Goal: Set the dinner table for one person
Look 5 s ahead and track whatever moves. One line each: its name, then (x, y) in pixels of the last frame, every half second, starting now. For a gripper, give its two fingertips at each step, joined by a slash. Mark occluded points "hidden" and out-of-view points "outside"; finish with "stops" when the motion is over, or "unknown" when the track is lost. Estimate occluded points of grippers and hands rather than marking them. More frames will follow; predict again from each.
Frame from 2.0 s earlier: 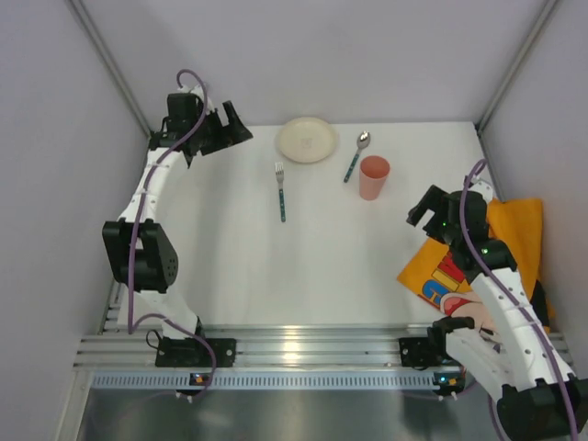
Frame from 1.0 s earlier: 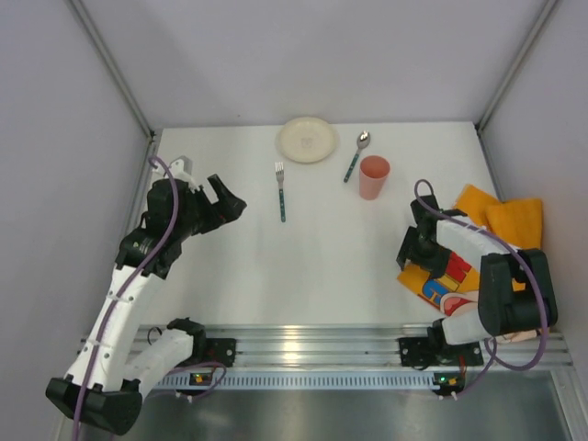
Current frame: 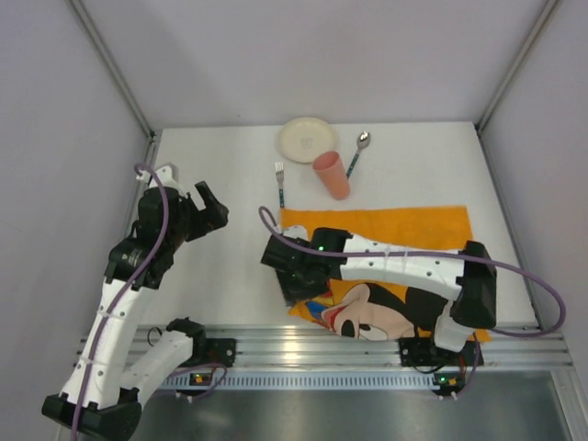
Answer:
orange Mickey Mouse placemat: (381, 274) (367, 278) (367, 278) (361, 276) (327, 264) stops
pink cup: (332, 175) (307, 177) (302, 180) (299, 181) (299, 179) (296, 185) (294, 195) (294, 195) (293, 195) (298, 182) (360, 182)
fork with green handle: (281, 191) (281, 191) (281, 191) (280, 191) (273, 191) (271, 191) stops
robot's left gripper: (195, 221)/(226, 209) (218, 245)/(246, 236) (253, 270)/(280, 265) (282, 256)/(282, 256) (243, 238)/(243, 238) (239, 241)/(239, 241) (240, 240)/(240, 240) (240, 239)/(240, 239) (240, 239)/(240, 239) (241, 240)/(241, 240) (230, 242)/(250, 231)
robot's right gripper: (292, 300)/(308, 294) (292, 297)/(327, 284) (334, 235)/(370, 233) (353, 240)/(389, 239) (322, 176)/(352, 176) (313, 164)/(335, 173) (307, 174)/(327, 187) (300, 175)/(319, 191) (286, 188)/(305, 202) (295, 179)/(295, 179) (359, 177)/(359, 177)

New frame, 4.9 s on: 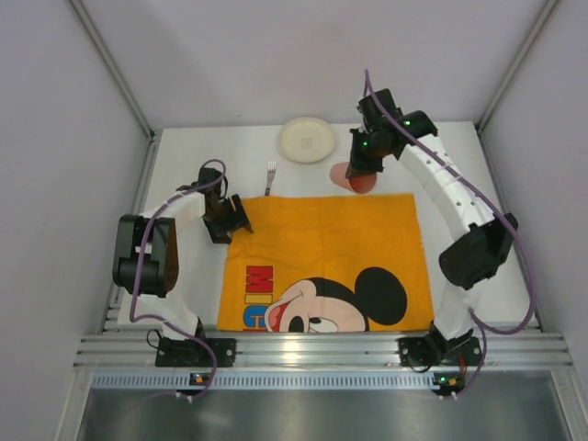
pink cup: (353, 177) (404, 210) (406, 210) (409, 207) (410, 206) (411, 206) (411, 206) (411, 206) (411, 206) hidden hidden
fork with green handle: (267, 190) (267, 190) (267, 190) (267, 190) (267, 190) (267, 190) (264, 188) (244, 165) (247, 225) (253, 264) (254, 274)
robot's left gripper: (232, 242)/(251, 231) (214, 233)/(236, 221) (205, 227)/(228, 214) (208, 228)/(230, 215) (228, 181)/(249, 170) (260, 185)/(282, 185) (265, 184)/(265, 184) (234, 142)/(235, 142) (248, 211)/(248, 211) (240, 260)/(260, 255) (240, 260)/(261, 255)
robot's right gripper: (348, 176)/(348, 176) (394, 207)/(394, 207) (386, 208)/(396, 208) (391, 186)/(410, 188) (402, 175)/(422, 177) (414, 199)/(434, 202) (393, 159)/(411, 163) (361, 161)/(380, 164) (339, 162)/(357, 167) (342, 152)/(361, 158) (349, 159)/(353, 160)

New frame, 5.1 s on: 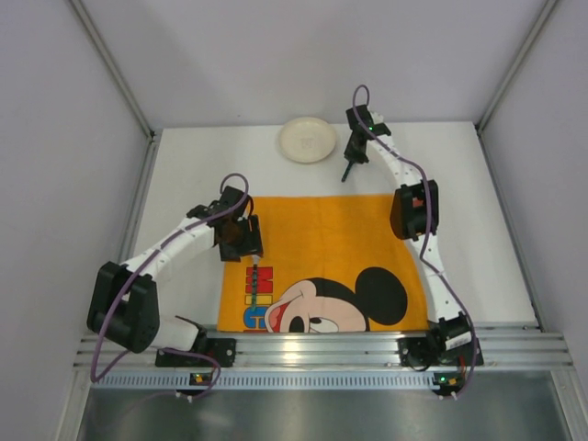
spoon with green handle: (354, 156) (351, 155) (361, 186) (388, 251) (391, 271) stops
cream plate: (307, 140) (307, 140) (307, 140) (307, 140) (307, 140) (307, 140) (308, 139) (305, 140) (339, 200) (343, 261) (333, 261)
robot's left gripper: (240, 260)/(262, 255) (241, 256)/(262, 252) (256, 222)/(276, 218) (274, 157)/(290, 150) (283, 171)/(298, 164) (283, 157)/(295, 149) (284, 154)/(284, 154) (277, 144)/(277, 144) (309, 200)/(309, 200) (314, 248)/(314, 248) (288, 235)/(305, 240)
robot's right gripper: (350, 161)/(352, 162) (349, 163)/(351, 164) (354, 166)/(356, 166) (389, 258)/(391, 259) (390, 274)/(392, 275) (382, 277)/(401, 281) (383, 272)/(405, 276) (377, 252)/(403, 255) (372, 192)/(401, 193) (383, 201)/(411, 203) (390, 222)/(418, 225)

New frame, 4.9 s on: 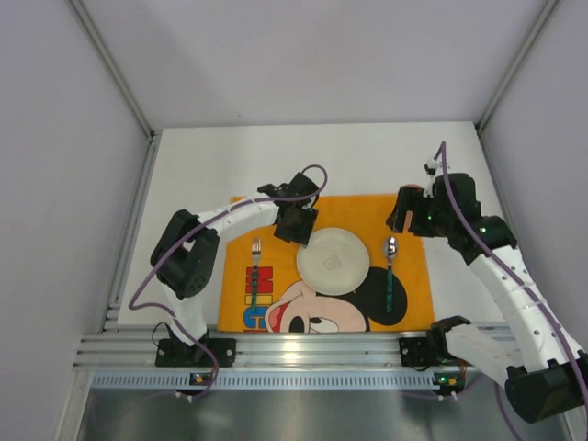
orange Mickey Mouse placemat: (326, 264) (326, 264) (326, 264) (325, 263) (324, 259) (314, 237) (312, 231) stops
pink cup: (411, 206) (411, 206) (411, 206) (411, 205) (410, 203) (384, 170) (381, 166) stops
fork with green handle: (254, 274) (254, 274) (254, 274) (254, 272) (254, 266) (247, 250) (246, 245) stops
spoon with green handle: (390, 274) (390, 274) (390, 274) (390, 273) (389, 270) (374, 235) (372, 229) stops
cream plate: (333, 261) (333, 261) (333, 261) (333, 260) (332, 256) (319, 230) (318, 224) stops
robot's left gripper: (290, 241)/(305, 245) (311, 190)/(325, 193) (316, 201)/(329, 204) (312, 195)/(319, 197) (319, 193)/(319, 193) (295, 175)/(295, 175) (295, 171)/(297, 171) (297, 169)/(305, 170) (241, 172)/(260, 171) (224, 194)/(240, 190) (223, 178)/(240, 174)
robot's right gripper: (389, 220)/(418, 223) (392, 227)/(421, 230) (390, 226)/(418, 230) (388, 226)/(416, 229) (387, 225)/(416, 229) (384, 228)/(412, 232) (381, 224)/(409, 228) (378, 226)/(404, 231) (378, 234)/(404, 240) (378, 244)/(404, 251) (378, 244)/(403, 252)

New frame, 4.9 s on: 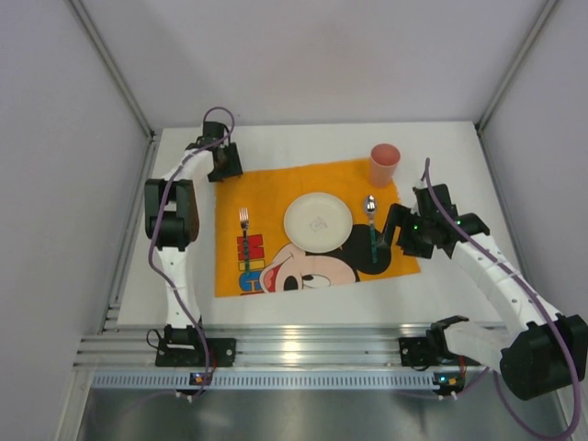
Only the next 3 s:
robot's left gripper: (223, 180)/(239, 176) (220, 176)/(238, 170) (180, 204)/(201, 192) (181, 221)/(207, 212) (193, 218)/(219, 214) stops
robot's right gripper: (378, 244)/(403, 251) (376, 244)/(402, 252) (379, 217)/(405, 220) (390, 235)/(417, 235) (388, 237)/(418, 237) (375, 221)/(405, 223) (365, 209)/(394, 207)

